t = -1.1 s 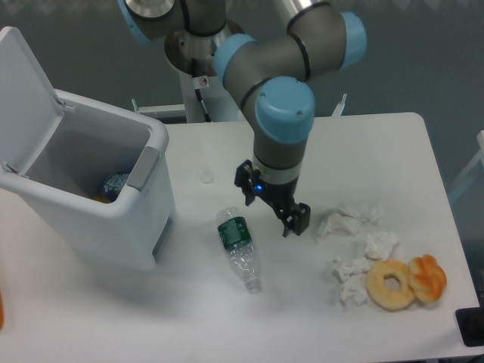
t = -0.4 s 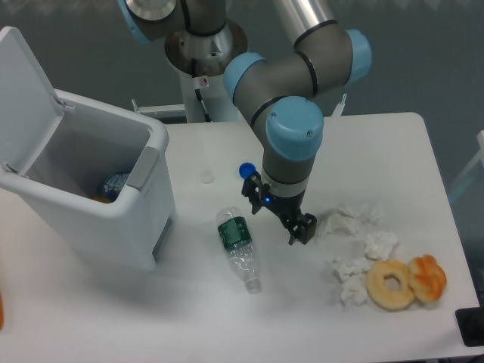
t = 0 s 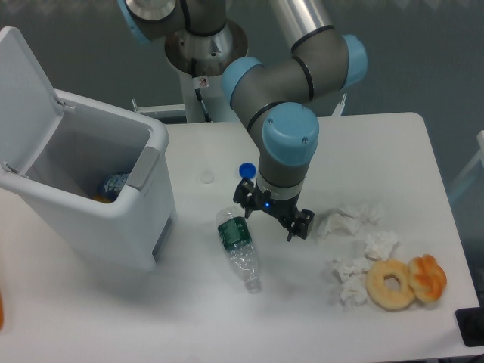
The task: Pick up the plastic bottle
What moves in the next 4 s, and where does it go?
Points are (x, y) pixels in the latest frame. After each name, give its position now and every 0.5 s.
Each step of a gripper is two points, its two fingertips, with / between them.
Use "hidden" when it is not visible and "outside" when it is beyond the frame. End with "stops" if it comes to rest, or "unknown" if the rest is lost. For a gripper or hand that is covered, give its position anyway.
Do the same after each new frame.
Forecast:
clear plastic bottle with green label: (238, 247) (238, 247) (238, 247) (238, 247) (238, 247) (241, 246) (254, 240) (266, 234) (276, 229)
gripper: (289, 236)/(250, 215) (286, 247)/(245, 236) (277, 261)/(236, 257) (272, 270)/(231, 268) (270, 277)/(233, 277) (261, 278)/(241, 278) (254, 278)/(245, 278) (256, 278)/(251, 278) (262, 271)/(259, 271)

